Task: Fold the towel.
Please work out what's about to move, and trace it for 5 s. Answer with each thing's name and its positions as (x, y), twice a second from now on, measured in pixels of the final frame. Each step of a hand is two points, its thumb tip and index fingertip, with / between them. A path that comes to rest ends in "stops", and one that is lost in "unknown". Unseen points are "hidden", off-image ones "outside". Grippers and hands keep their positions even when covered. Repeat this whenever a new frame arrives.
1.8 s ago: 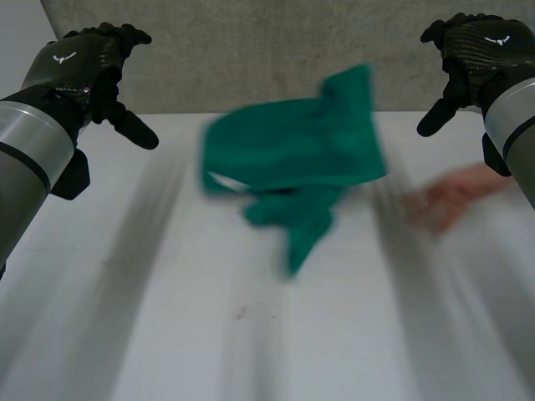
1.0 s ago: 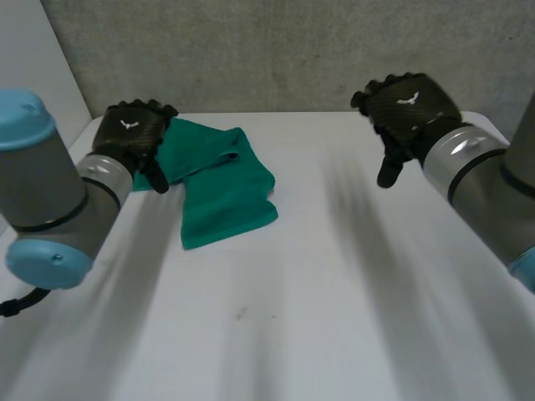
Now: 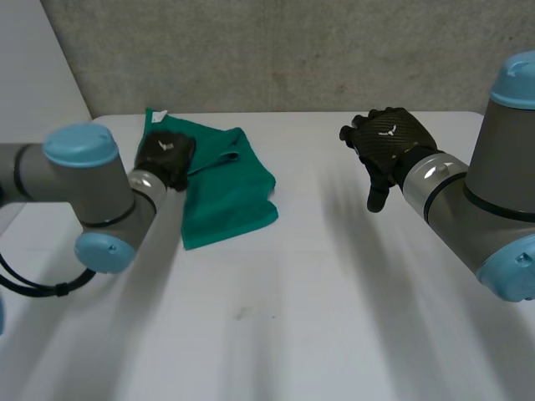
green towel: (206, 178) (206, 178) (206, 175) (171, 127) (189, 110) (187, 125) (298, 127) (303, 203) (297, 224) (297, 227) (297, 229)
left robot hand: (181, 186)/(192, 146) (192, 212)/(205, 167) (201, 209)/(213, 175) outside outside outside (114, 112)/(121, 94) (152, 163)/(156, 145) (178, 191)/(181, 170) (198, 210)/(201, 186) (219, 229)/(222, 201)
right robot hand: (374, 208)/(343, 136) (374, 209)/(343, 136) (372, 212)/(341, 142) (364, 194)/(348, 128) (248, 218)/(245, 164) (221, 206)/(219, 172) (366, 80)/(356, 49) (347, 186)/(334, 161) (342, 221)/(327, 189) (354, 223)/(335, 180) (366, 225)/(343, 170)

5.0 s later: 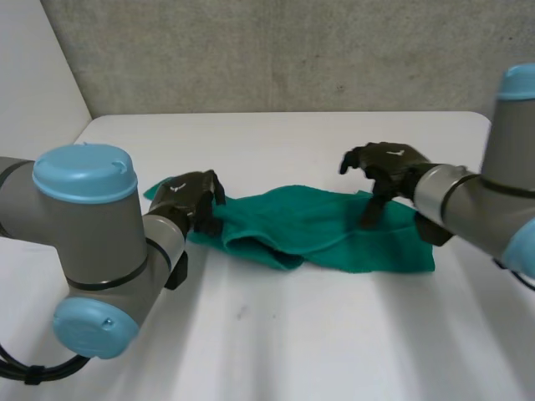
green towel: (297, 229) (297, 232) (297, 234) (282, 214) (263, 188) (255, 194) (247, 200) (233, 194) (220, 191) (225, 202) (264, 224)
left robot hand: (219, 229)/(222, 201) (207, 235)/(212, 208) (195, 242)/(203, 214) (187, 225)/(196, 198) (179, 203)/(189, 176) (186, 243)/(194, 197) (192, 283)/(200, 217) (184, 197)/(191, 152) (178, 128)/(184, 99) (180, 163)/(183, 130) (182, 247)/(186, 213)
right robot hand: (366, 225)/(343, 170) (388, 226)/(367, 188) (409, 228)/(391, 205) (404, 213)/(388, 190) (392, 195)/(379, 167) (381, 219)/(368, 187) (370, 244)/(358, 207) (329, 230)/(320, 175) (284, 227)/(280, 157) (299, 214)/(295, 162) (394, 186)/(376, 163)

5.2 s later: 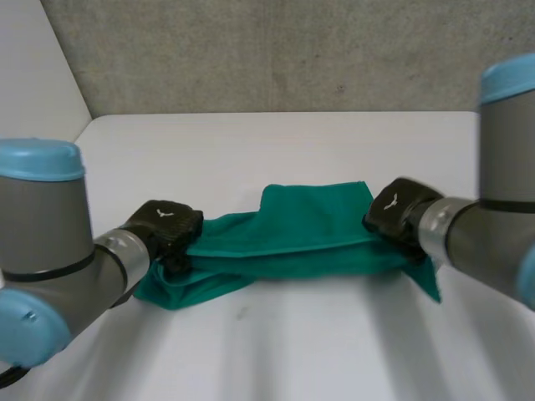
green towel: (293, 242) (257, 74) (252, 139) (255, 214) (255, 215) (255, 215) (255, 215) (259, 229) (261, 130) (258, 192) (251, 212)
left robot hand: (186, 266)/(196, 236) (142, 105)/(149, 72) (150, 188)/(163, 145) (159, 285)/(173, 231) (153, 283)/(159, 244) (154, 281)/(154, 250) (147, 252)/(145, 229) (118, 232)/(131, 208) (112, 90)/(114, 65) (126, 202)/(135, 178) (114, 260)/(125, 217)
right robot hand: (393, 246)/(369, 226) (407, 94)/(392, 64) (394, 164)/(382, 138) (385, 237)/(374, 214) (386, 242)/(374, 218) (386, 245)/(374, 220) (389, 244)/(376, 219) (414, 248)/(389, 222) (422, 75)/(411, 50) (406, 196)/(392, 173) (414, 241)/(401, 217)

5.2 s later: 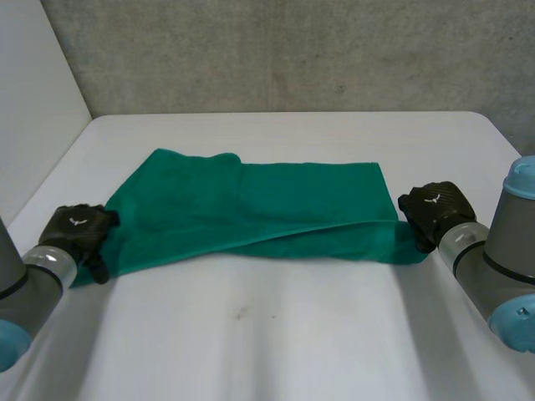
green towel: (247, 214) (247, 214) (249, 213) (268, 258) (279, 159) (276, 156) (276, 202) (283, 232) (286, 213) (286, 214) (301, 215)
left robot hand: (103, 278)/(115, 221) (93, 282)/(106, 241) (94, 260)/(103, 235) (84, 298)/(98, 274) (97, 122)/(106, 97) (117, 141)/(126, 119) (122, 232)/(135, 211) (124, 255)/(139, 231) (153, 186)/(164, 144) (153, 188)/(167, 125) (144, 200)/(159, 133)
right robot hand: (422, 248)/(410, 224) (422, 249)/(410, 225) (423, 249)/(411, 226) (458, 303)/(431, 277) (469, 121)/(454, 97) (444, 142)/(433, 119) (444, 228)/(427, 205) (454, 240)/(434, 218) (423, 183)/(412, 147) (430, 212)/(417, 170) (424, 225)/(406, 193)

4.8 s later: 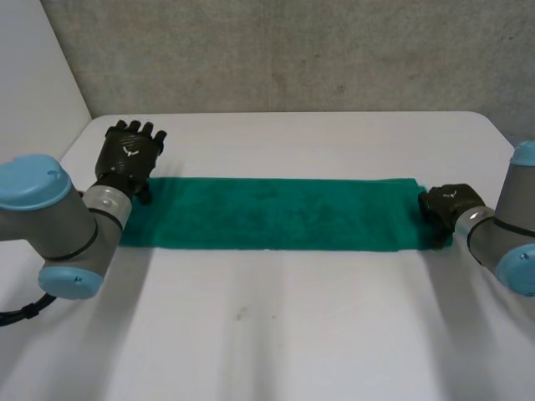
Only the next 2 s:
green towel: (286, 214) (328, 217) (337, 223) (319, 227) (318, 227)
left robot hand: (147, 200)/(162, 134) (139, 200)/(154, 130) (163, 196)/(181, 121) (219, 203)/(241, 127) (246, 218)/(267, 144)
right robot hand: (437, 242)/(424, 212) (401, 194)/(374, 160) (353, 195)/(317, 151) (361, 241)/(332, 197) (415, 252)/(398, 222)

